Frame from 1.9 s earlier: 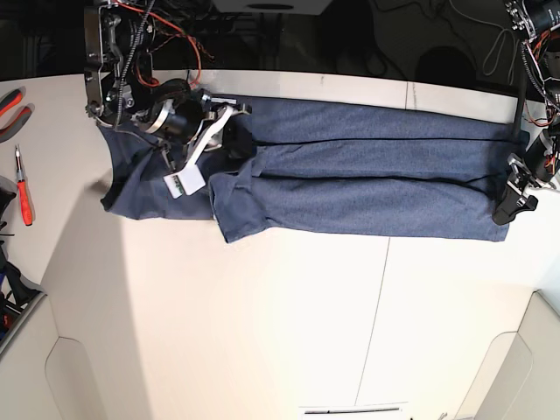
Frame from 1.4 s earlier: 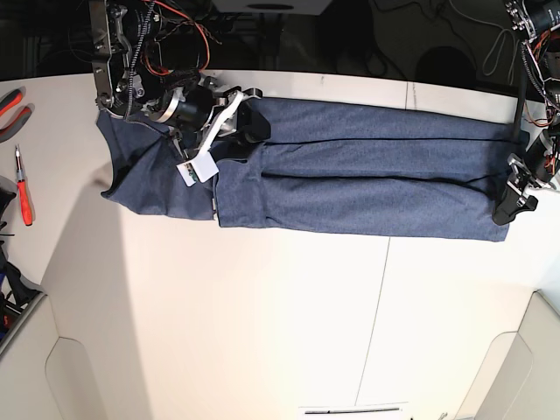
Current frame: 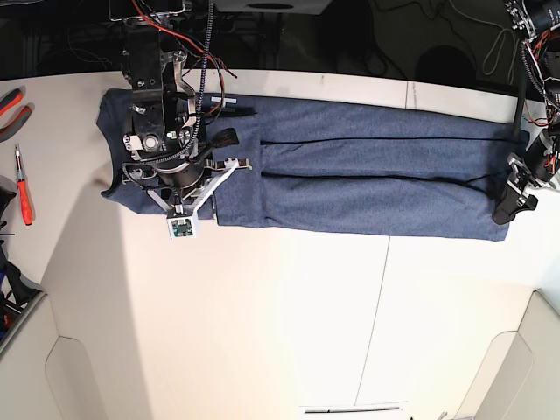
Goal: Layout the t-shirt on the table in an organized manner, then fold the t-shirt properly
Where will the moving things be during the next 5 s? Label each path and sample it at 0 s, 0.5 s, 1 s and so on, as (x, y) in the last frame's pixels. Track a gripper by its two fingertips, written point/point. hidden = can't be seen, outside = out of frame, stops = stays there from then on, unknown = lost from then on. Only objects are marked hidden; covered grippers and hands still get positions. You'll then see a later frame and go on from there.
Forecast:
robot's left gripper: (501, 207)/(494, 217) (501, 207)/(494, 217) (501, 207)/(494, 217) (501, 206)/(494, 217) (500, 206)/(493, 217) (500, 206)/(493, 217) (500, 206)/(493, 217) (500, 206)/(493, 217) (500, 206)/(493, 217) (540, 203)/(530, 217) (538, 165)/(518, 176)
robot's right gripper: (197, 203)/(197, 203) (239, 199)/(239, 199) (309, 187)/(308, 187) (263, 245)/(262, 245) (198, 151)/(198, 151) (298, 123)/(298, 123) (280, 176)/(280, 176) (250, 160)/(250, 160) (331, 167)/(331, 167) (325, 166)/(325, 166) (325, 166)/(324, 166)

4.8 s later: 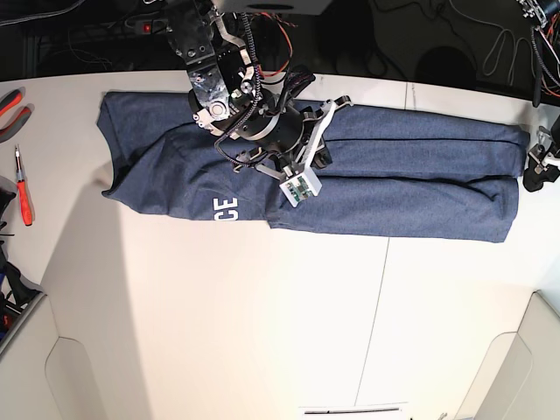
navy blue t-shirt: (304, 167) (304, 167) (304, 167) (304, 167) (303, 167) (302, 168) (298, 169) (286, 170) (263, 165) (254, 163) (252, 162)
robot's left gripper: (540, 173)/(524, 187) (522, 172)/(502, 181) (520, 175)/(500, 186) (517, 173)/(498, 185) (514, 171)/(496, 183) (501, 176)/(482, 186) (498, 194)/(497, 195) (448, 213)/(448, 213) (372, 185)/(371, 185) (325, 173)/(324, 173) (324, 177)/(324, 177)
robot's right gripper: (325, 166)/(324, 166) (325, 166)/(324, 166) (325, 166)/(324, 166) (325, 166)/(324, 166) (325, 166)/(324, 166) (325, 166)/(324, 166) (324, 166)/(324, 166) (289, 218)/(289, 218) (146, 218)/(146, 218) (114, 215)/(113, 215) (116, 217)/(116, 217)

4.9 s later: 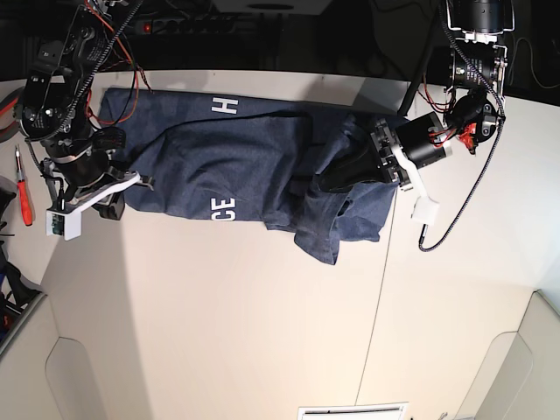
navy blue t-shirt: (251, 163) (255, 160) (255, 160) (254, 160) (254, 161) (255, 163) (255, 165) (255, 165) (256, 165) (262, 170) (285, 170)
robot's left gripper: (326, 178)/(325, 178) (287, 151)/(279, 147) (313, 170)/(305, 168) (314, 170)/(307, 169) (314, 172)/(307, 170) (315, 173)/(306, 170) (315, 172)/(306, 170) (315, 171)/(306, 169) (315, 171)/(306, 169) (367, 193)/(363, 193) (375, 164)/(375, 164)
robot's right gripper: (116, 217)/(116, 217) (118, 217)/(117, 217) (102, 210)/(77, 206) (116, 173)/(99, 166) (130, 164)/(105, 156) (145, 168)/(120, 161) (140, 184)/(113, 177) (130, 185)/(102, 179) (135, 186)/(132, 185) (129, 203)/(127, 203) (228, 219)/(226, 219)

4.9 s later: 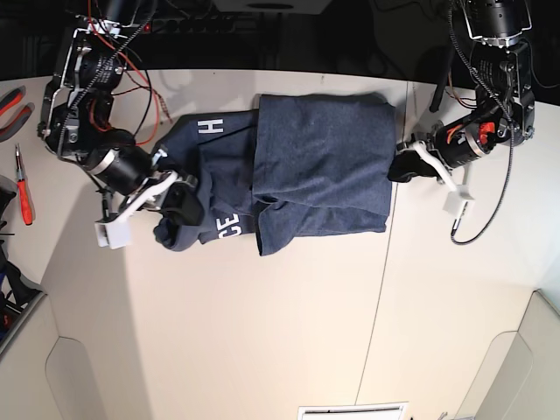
navy blue t-shirt: (283, 171) (291, 166) (285, 168) (282, 169) (283, 169) (283, 169) (283, 169) (282, 170) (282, 168) (297, 158) (327, 181)
robot's left gripper: (390, 172)/(390, 172) (339, 146)/(339, 146) (339, 147)/(338, 147) (339, 148)/(338, 148) (338, 148)/(338, 148) (338, 148)/(338, 148) (343, 157)/(342, 157) (390, 205)/(390, 205) (285, 130)/(284, 129) (329, 148)/(329, 147) (362, 210)/(362, 210)
robot's right gripper: (192, 222)/(190, 222) (335, 194)/(333, 195) (356, 184)/(342, 192) (428, 143)/(415, 156) (245, 272)/(245, 272) (264, 206)/(264, 206) (331, 158)/(331, 158) (301, 248)/(301, 248) (259, 283)/(259, 283) (263, 206)/(263, 206) (284, 182)/(283, 182)

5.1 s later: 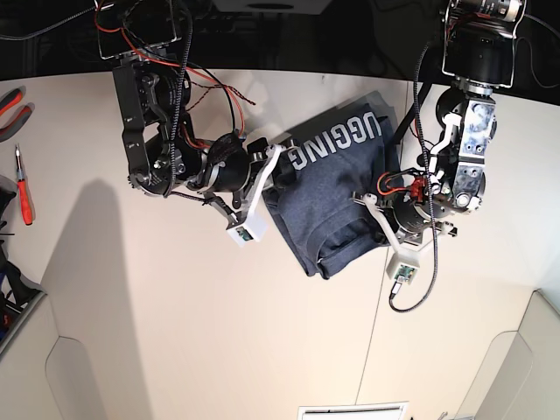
navy blue t-shirt: (334, 187) (343, 188) (349, 189) (297, 219) (201, 215) (125, 206) (122, 204) (98, 195) (92, 190) stops
robot's left gripper: (371, 230)/(371, 230) (424, 284)/(423, 284) (476, 274)/(475, 274) (471, 250)/(470, 250) (468, 251)/(467, 251) (467, 251)/(466, 251) (467, 250)/(466, 250) (467, 249)/(466, 249) (467, 252)/(467, 252) (488, 231)/(488, 231) (503, 95)/(503, 95)
robot's right gripper: (288, 181)/(288, 181) (359, 222)/(359, 222) (375, 210)/(375, 210) (284, 214)/(284, 214) (177, 199)/(176, 199) (120, 191)/(120, 191) (119, 188)/(119, 189) (93, 188)/(93, 188) (104, 230)/(104, 230) (136, 167)/(136, 167) (147, 41)/(147, 42)

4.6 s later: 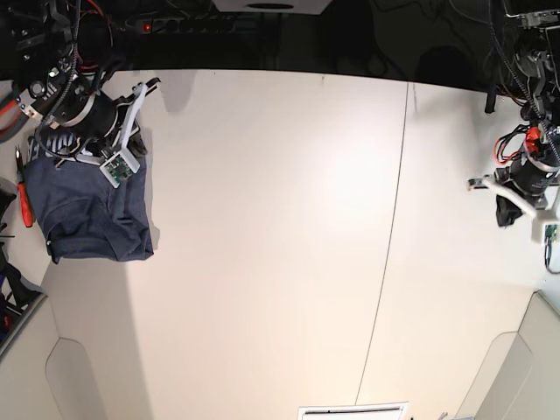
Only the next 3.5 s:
robot's left gripper: (495, 215)/(494, 215) (504, 79)/(503, 79) (475, 7)/(475, 7) outside (368, 1)/(367, 1) (391, 11)/(390, 11) (385, 13)/(384, 13) (368, 15)/(367, 15)
robot's right gripper: (138, 148)/(138, 149) (147, 32)/(147, 32) (166, 13)/(165, 13) outside outside (204, 6)/(198, 6) (214, 13)/(208, 13) (217, 15)/(211, 15)

